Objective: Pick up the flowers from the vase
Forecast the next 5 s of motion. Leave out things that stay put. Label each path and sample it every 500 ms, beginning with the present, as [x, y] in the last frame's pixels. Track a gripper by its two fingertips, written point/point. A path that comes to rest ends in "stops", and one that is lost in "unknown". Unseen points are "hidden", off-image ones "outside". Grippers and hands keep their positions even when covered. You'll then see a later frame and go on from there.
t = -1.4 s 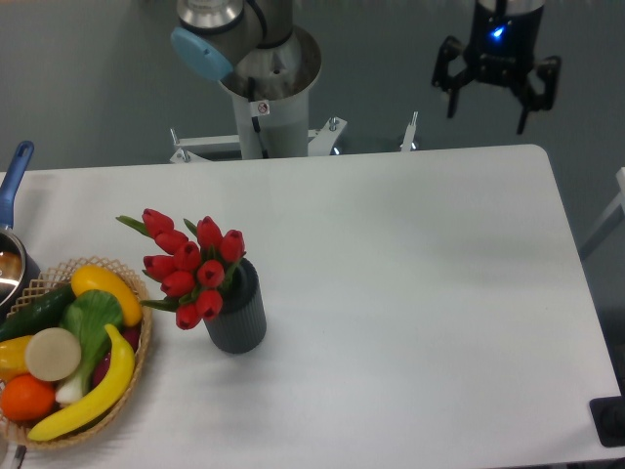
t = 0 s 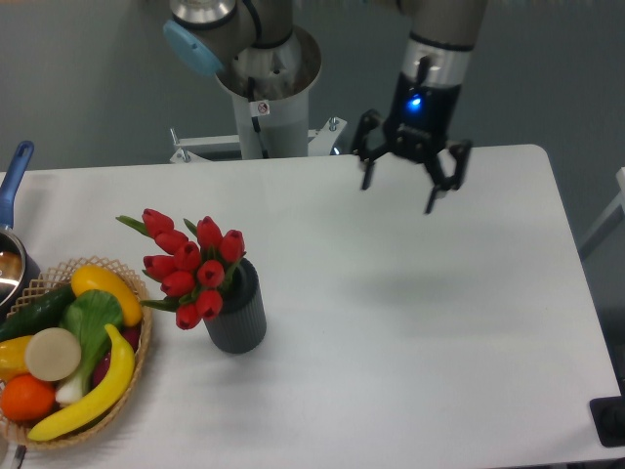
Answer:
red tulip bouquet: [194, 271] [194, 271] [194, 271] [194, 271] [194, 271] [191, 268] [188, 262] [190, 250] [188, 230] [184, 204] [181, 178]
gripper: [423, 210]/[364, 188] [338, 242]/[288, 207] [279, 268]/[238, 226] [242, 289]/[206, 243] [228, 291]/[193, 243] [210, 287]/[191, 261] [212, 285]/[195, 263] [216, 276]/[198, 253] [213, 257]/[191, 234] [207, 235]/[184, 212] [208, 212]/[182, 189]

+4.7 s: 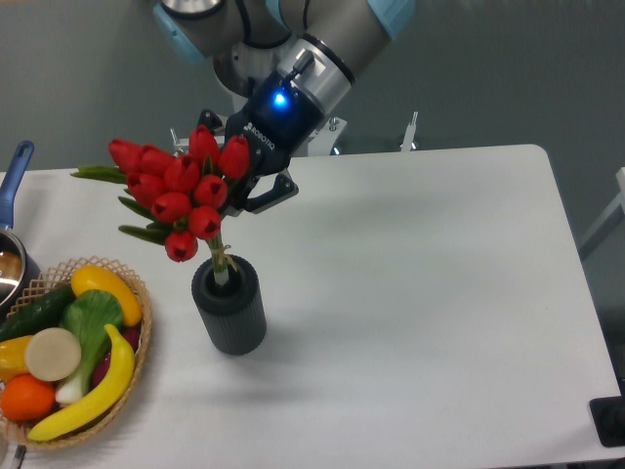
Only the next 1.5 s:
red tulip bouquet: [183, 195] [181, 169] [281, 159] [381, 149]
gripper: [209, 228]/[184, 205] [208, 204]/[180, 181] [267, 186]/[236, 166] [398, 183]/[363, 169]

